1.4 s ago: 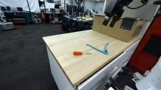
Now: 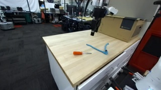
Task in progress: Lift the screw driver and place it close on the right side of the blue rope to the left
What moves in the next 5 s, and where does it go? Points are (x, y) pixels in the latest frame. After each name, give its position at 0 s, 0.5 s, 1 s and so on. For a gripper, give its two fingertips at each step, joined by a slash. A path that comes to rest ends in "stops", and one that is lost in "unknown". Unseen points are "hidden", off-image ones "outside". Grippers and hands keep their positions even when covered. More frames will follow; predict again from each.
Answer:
orange-handled screwdriver: (81, 53) (81, 53) (81, 53) (81, 53) (81, 53) (81, 53) (81, 53) (81, 52) (82, 50) (87, 43) (91, 36)
black robot gripper: (92, 35)/(96, 32) (89, 38)/(92, 34) (86, 40)/(88, 36) (83, 42)/(85, 38) (82, 49)/(81, 44) (80, 53)/(79, 48) (79, 53)/(78, 49) (77, 54)/(77, 51) (77, 53)/(77, 50) (81, 44)/(82, 42) (85, 36)/(87, 34)

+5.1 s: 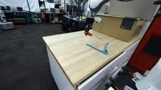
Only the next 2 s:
orange-handled screwdriver: (92, 35) (95, 38) (96, 43) (95, 46) (94, 46)
black robot gripper: (86, 35)/(88, 33) (90, 37)/(92, 36) (90, 42)/(92, 41) (89, 44)/(92, 43) (87, 40)/(92, 39)

